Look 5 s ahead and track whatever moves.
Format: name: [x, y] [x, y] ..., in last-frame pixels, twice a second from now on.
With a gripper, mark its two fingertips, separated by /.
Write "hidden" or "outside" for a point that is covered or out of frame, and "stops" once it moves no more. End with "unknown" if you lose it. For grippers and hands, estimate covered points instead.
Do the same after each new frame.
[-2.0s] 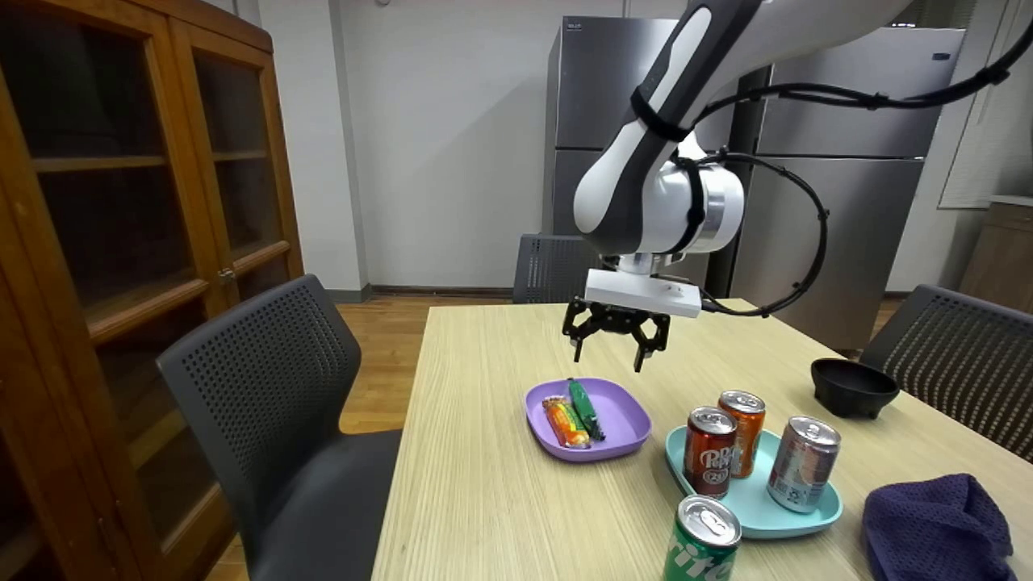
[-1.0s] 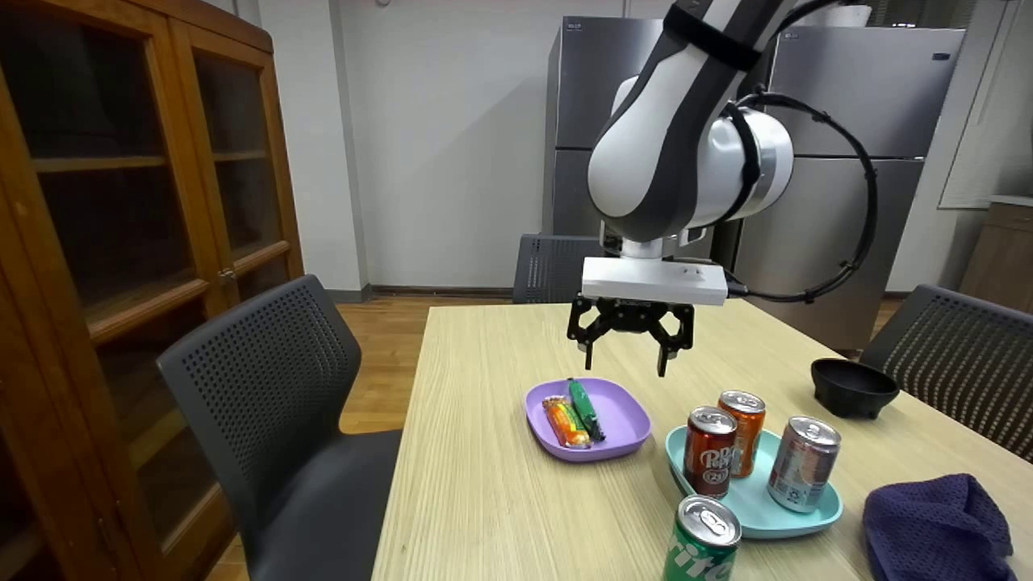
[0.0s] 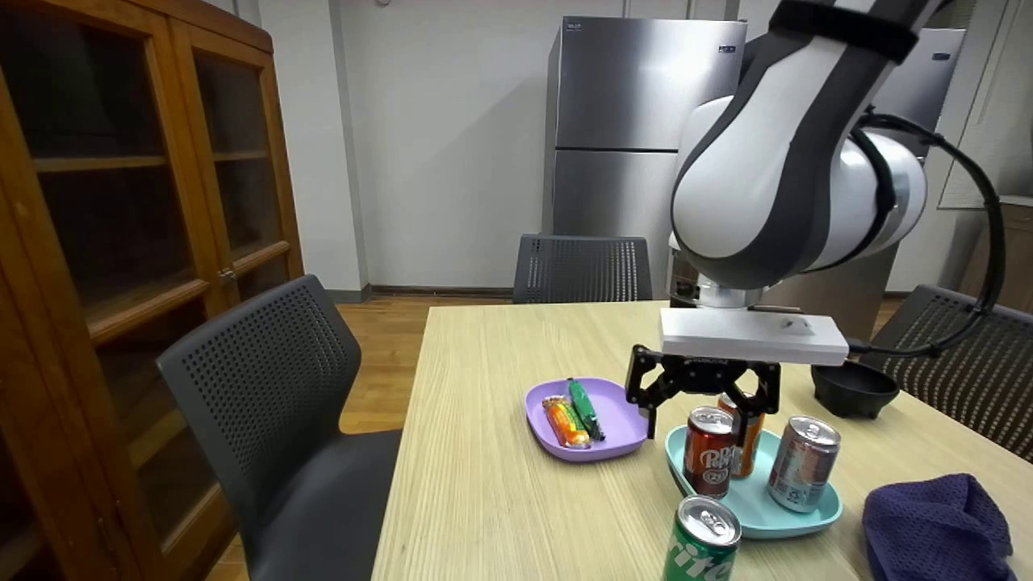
green Sprite can: [699, 555] [699, 555] [699, 555] [699, 555] [699, 555] [699, 555] [699, 555] [699, 555] [702, 552] [711, 526] [743, 494]
gripper: [731, 438]/[652, 435] [725, 465]/[650, 460] [723, 492]/[648, 490] [732, 496]/[658, 496] [725, 501]/[651, 504] [719, 516]/[640, 527] [739, 518]/[653, 527] [745, 528]/[661, 536] [733, 534]/[675, 540] [743, 505]/[685, 511] [775, 475]/[716, 476]

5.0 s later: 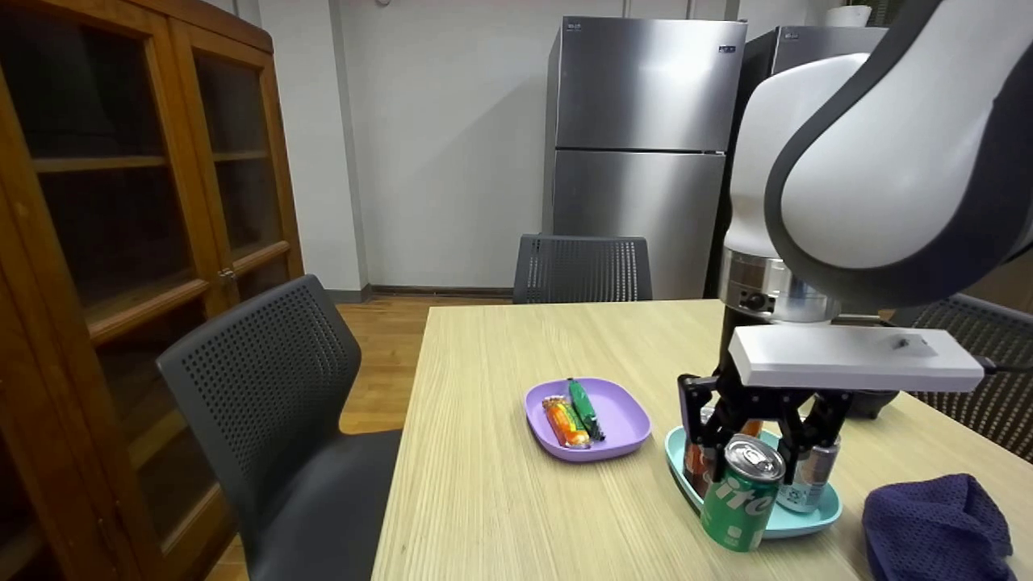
green Sprite can: [743, 494] [780, 482] [787, 475] [792, 469] [794, 466] [789, 472] [783, 477] stops
gripper: [775, 475]/[716, 476] [815, 463]/[753, 460] [845, 460]/[782, 454] [840, 453]/[779, 445] [829, 454]/[769, 445] [821, 462]/[763, 451] [818, 467]/[761, 456] [825, 464]/[748, 449] [817, 466]/[731, 454] [815, 460]/[726, 456] [820, 459]/[730, 456]

